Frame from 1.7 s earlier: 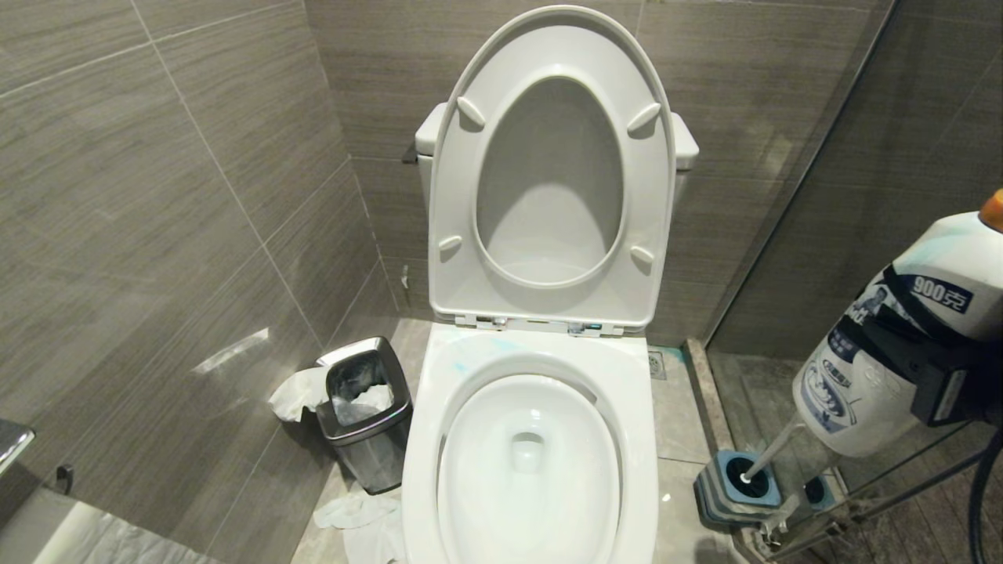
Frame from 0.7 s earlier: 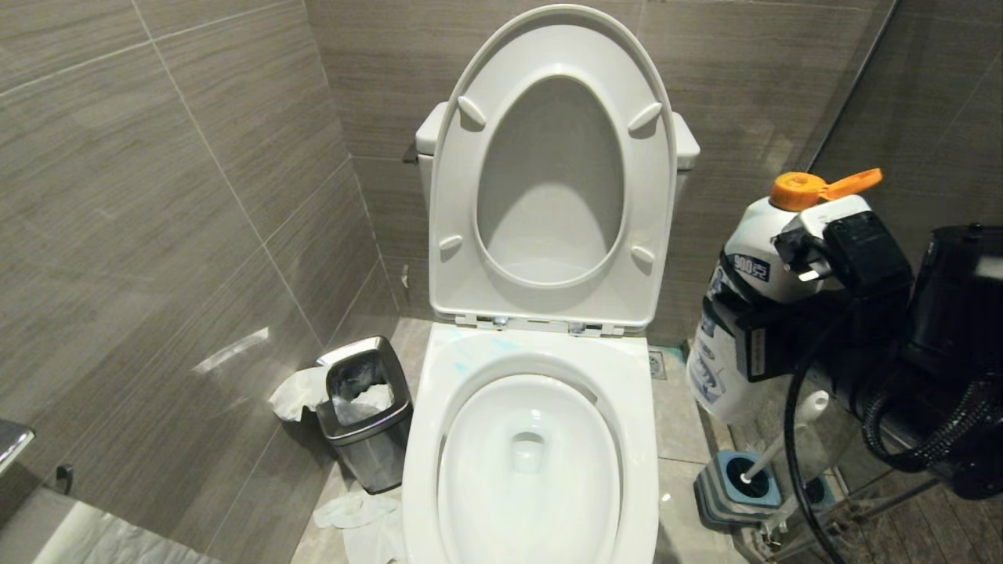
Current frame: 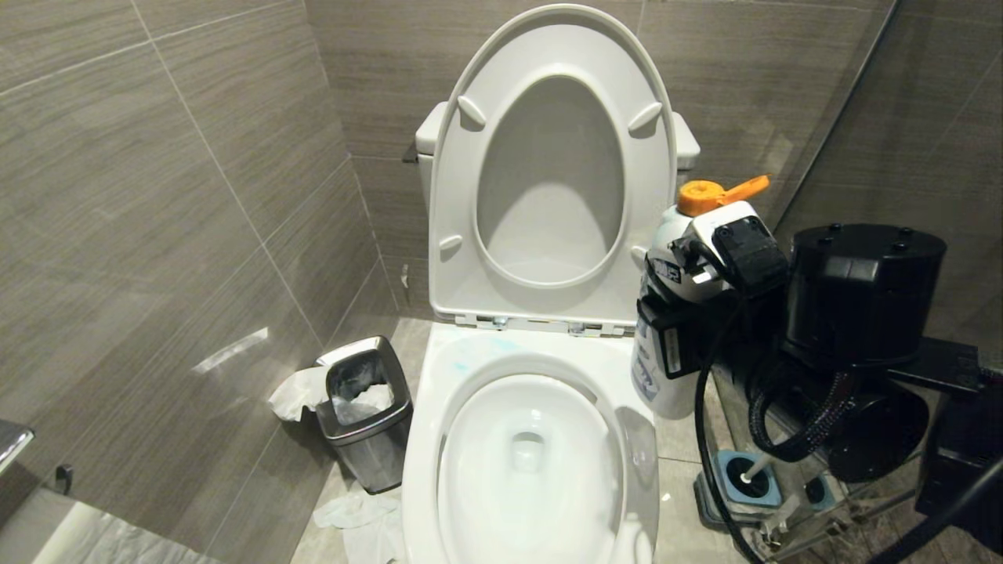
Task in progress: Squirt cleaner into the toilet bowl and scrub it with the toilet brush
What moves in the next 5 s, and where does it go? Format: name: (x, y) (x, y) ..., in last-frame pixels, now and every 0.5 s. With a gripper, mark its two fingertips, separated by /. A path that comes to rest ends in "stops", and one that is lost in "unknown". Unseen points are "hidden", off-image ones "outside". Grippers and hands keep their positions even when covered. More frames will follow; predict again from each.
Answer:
white cleaner bottle with orange cap: (683, 302) (666, 299) (649, 295) (636, 295) (636, 297) (645, 291) (649, 281) (658, 267) (663, 255) (675, 239) (668, 243)
robot's right gripper: (651, 296)/(695, 282) (642, 309)/(685, 293) (634, 297)/(674, 275) (622, 297)/(654, 267) (615, 308)/(635, 274) (622, 297)/(635, 261) (624, 287)/(628, 250) (638, 283)/(633, 247) (646, 274)/(634, 239) (664, 256)/(645, 222) (662, 253)/(644, 219)

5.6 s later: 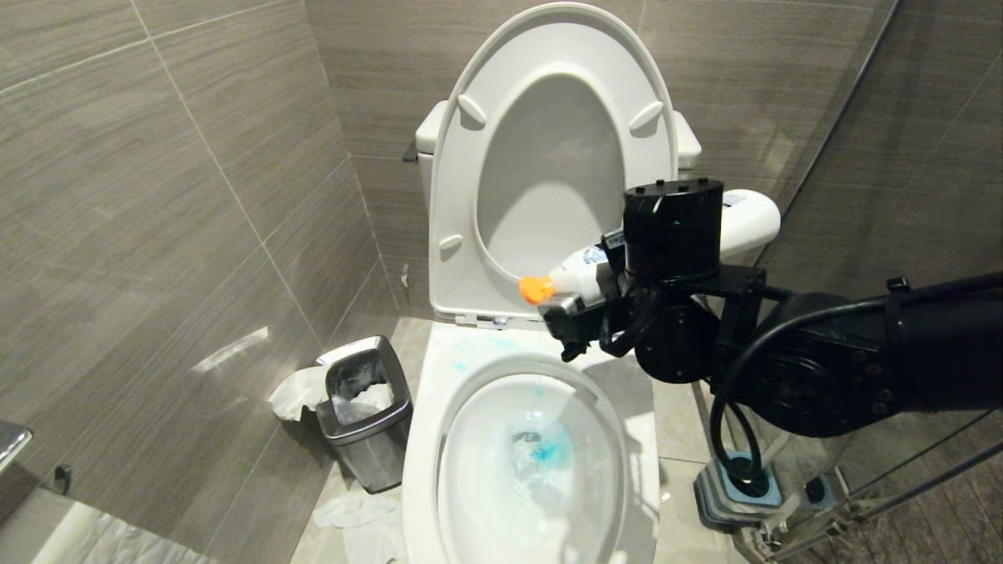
white cleaner bottle with orange cap: (658, 248) (657, 271) (664, 266) (660, 250) (649, 235) (737, 234) (760, 242) (778, 252) (796, 262) (747, 278) (712, 285)
white-handled toilet brush: (770, 453) (770, 453) (770, 453) (770, 453) (770, 453) (770, 453) (770, 453) (770, 453) (770, 453) (773, 449) (787, 436)
robot's right gripper: (642, 268)/(630, 232) (631, 281)/(630, 243) (641, 274)/(654, 233) (653, 255)/(676, 211) (620, 240)/(659, 212) (698, 222)/(743, 214) (826, 233)/(870, 224) (833, 233)/(873, 227) (782, 252)/(815, 246) (734, 265)/(762, 260) (694, 275)/(719, 270)

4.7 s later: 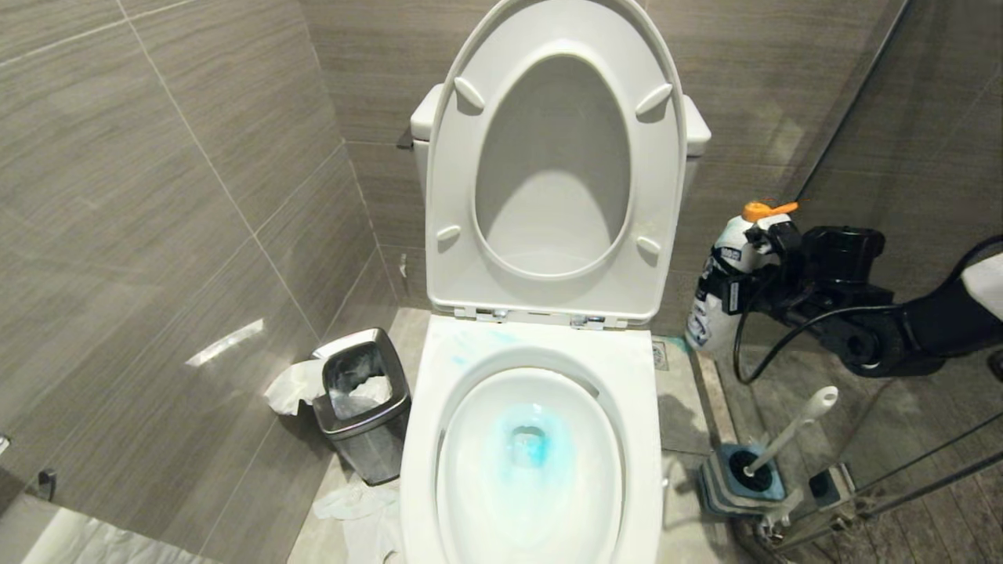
white cleaner bottle with orange cap: (727, 284) (704, 285) (704, 279) (715, 274) hidden hidden hidden hidden hidden hidden hidden
white-handled toilet brush: (776, 447) (792, 430) (810, 414) (839, 402) (870, 392) (876, 390) (894, 387) stops
robot's right gripper: (715, 273)/(742, 268) (691, 274)/(717, 269) (688, 268)/(713, 263) (688, 259)/(714, 252) (688, 260)/(714, 253) (686, 250)/(712, 244) (682, 244)/(707, 238) (686, 224)/(712, 219) (683, 230)/(709, 226) (678, 239)/(703, 235) (670, 239)/(695, 235)

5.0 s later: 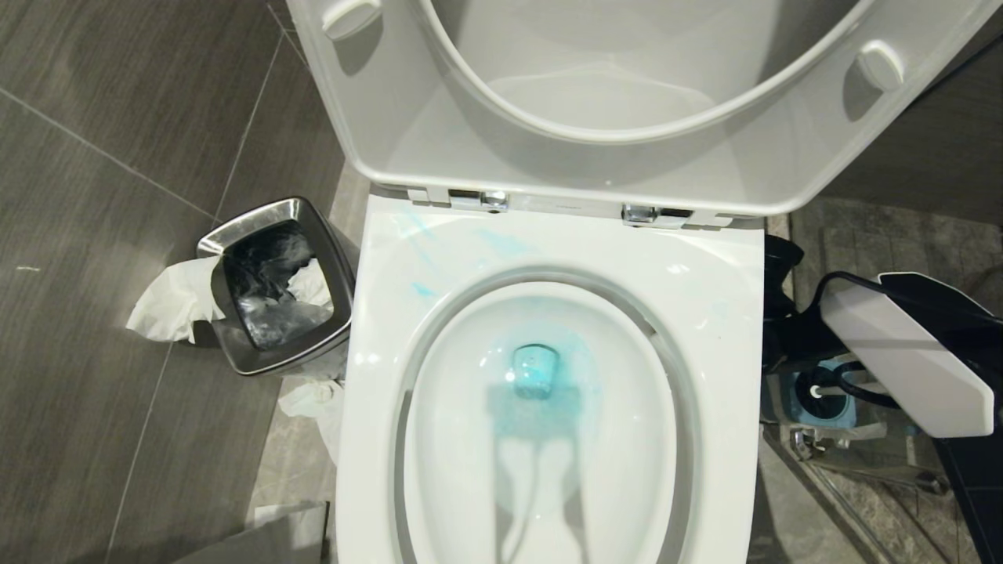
robot's right gripper: (670, 239)/(695, 235) (668, 239)/(693, 235) (666, 240)/(691, 236) (665, 244)/(690, 239) (659, 245)/(695, 238) (648, 250)/(695, 241) (646, 268)/(698, 257) (656, 293)/(713, 280) (694, 307)/(763, 293) (748, 322)/(832, 307) (840, 315)/(950, 304)

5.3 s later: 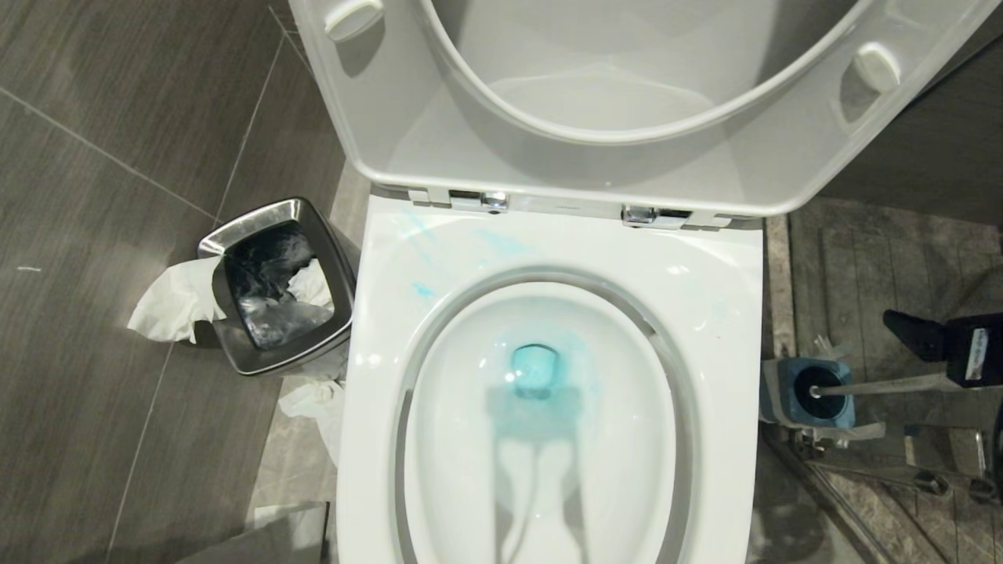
robot's right gripper: (888, 318)/outside (894, 316)/outside (925, 377)/outside (951, 372)/outside (958, 368)/outside (992, 355)/outside outside outside outside outside outside

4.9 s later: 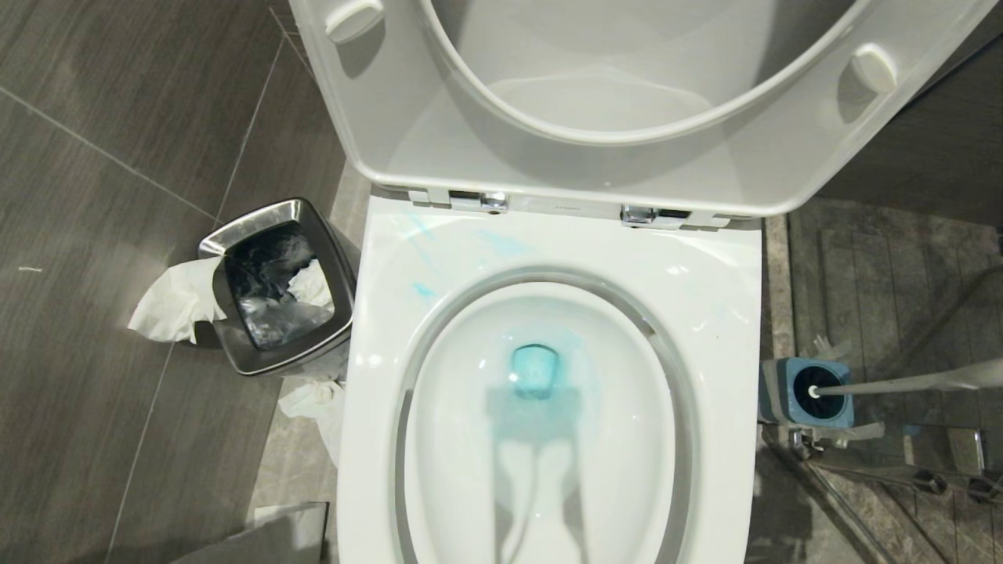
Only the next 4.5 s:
robot's right gripper: outside outside (974, 486)/(976, 486) (940, 484)/(978, 483) (918, 456)/(992, 452) (887, 437)/(967, 425) (875, 413)/(958, 397) (874, 387)/(961, 377) (871, 372)/(957, 361) (891, 356)/(946, 349)

